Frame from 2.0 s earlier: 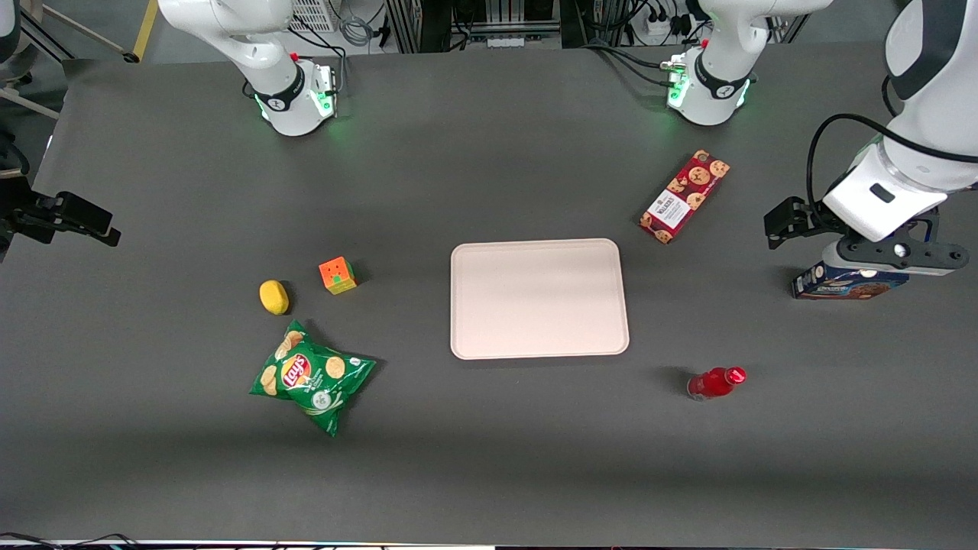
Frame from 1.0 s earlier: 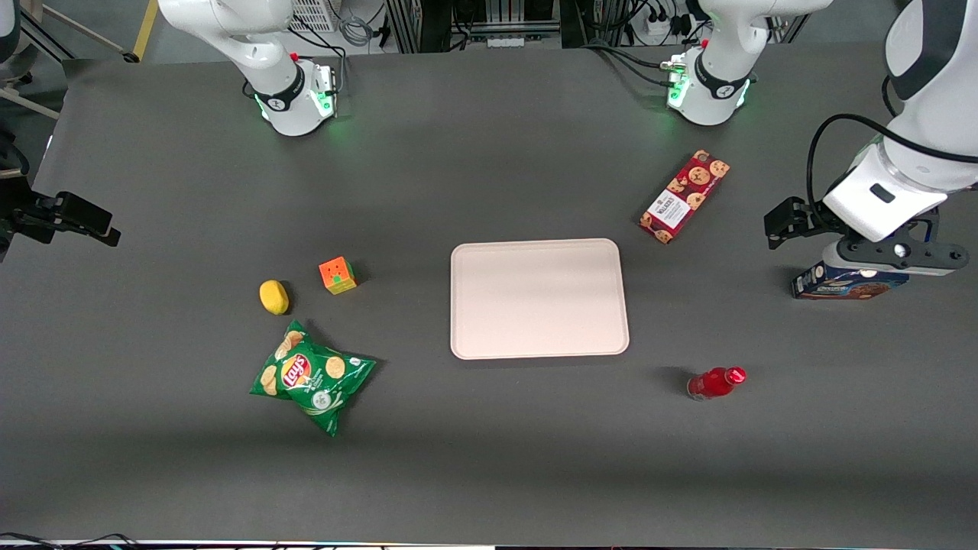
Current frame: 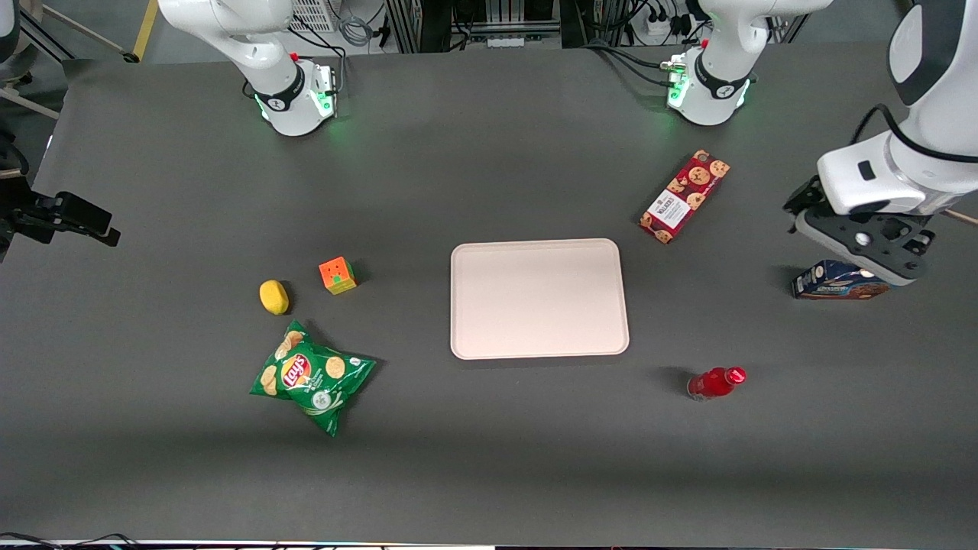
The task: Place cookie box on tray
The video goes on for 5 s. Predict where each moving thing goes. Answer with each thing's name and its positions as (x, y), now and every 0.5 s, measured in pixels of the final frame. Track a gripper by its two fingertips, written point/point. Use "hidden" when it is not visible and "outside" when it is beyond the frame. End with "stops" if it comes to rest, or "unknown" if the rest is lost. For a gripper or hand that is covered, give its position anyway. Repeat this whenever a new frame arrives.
blue cookie box: (844, 281) (844, 281) (844, 281) (844, 281) (844, 281) (844, 281) (844, 281) (844, 281) (842, 281) (859, 296) (941, 296)
right gripper: (827, 234)/(885, 266) (848, 232)/(870, 280) (865, 232)/(874, 281) (863, 244)/(873, 288) (859, 254)/(870, 292) (853, 257)/(863, 293) (850, 258)/(859, 293) (840, 261)/(850, 295) (842, 269)/(848, 287) (865, 283)/(873, 302) outside

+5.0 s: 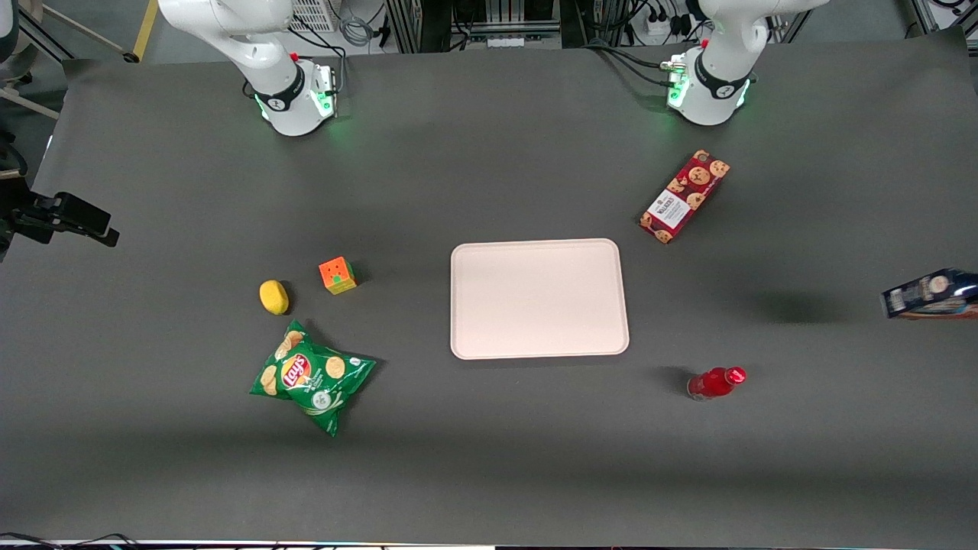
blue cookie box: (941, 296) (941, 281) (808, 267) (701, 242) (627, 257) (613, 278) (612, 291) stops
right gripper: outside outside (813, 247)/(839, 266) (691, 236)/(722, 244) (616, 259)/(644, 260) (602, 283)/(626, 283) (602, 297)/(625, 297) (599, 299)/(624, 298) (595, 300)/(628, 298) (599, 301)/(646, 299) (648, 296)/(704, 296)

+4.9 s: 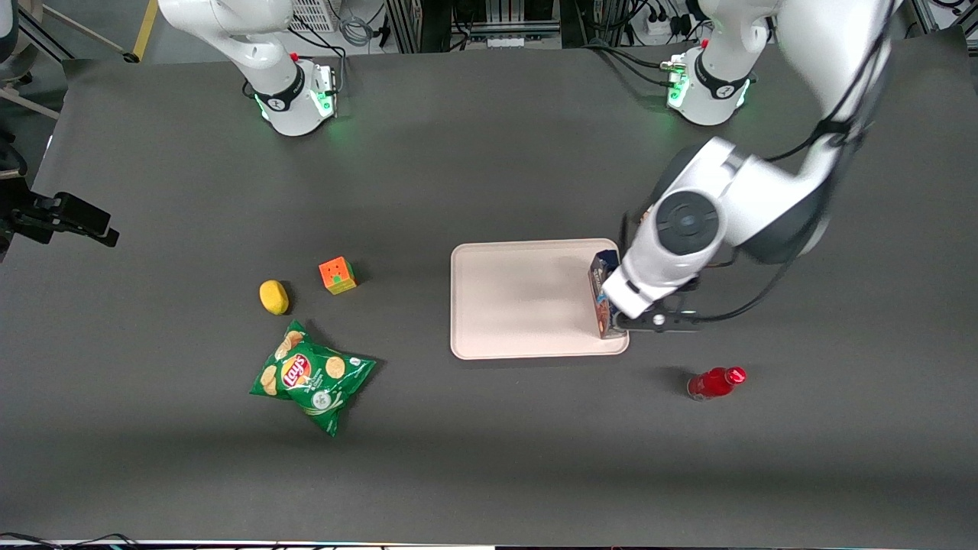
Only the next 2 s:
right gripper: (617, 302)/(669, 301) (773, 269)/(840, 277) (895, 251)/(967, 260) (876, 223)/(949, 233) (876, 222)/(949, 231)

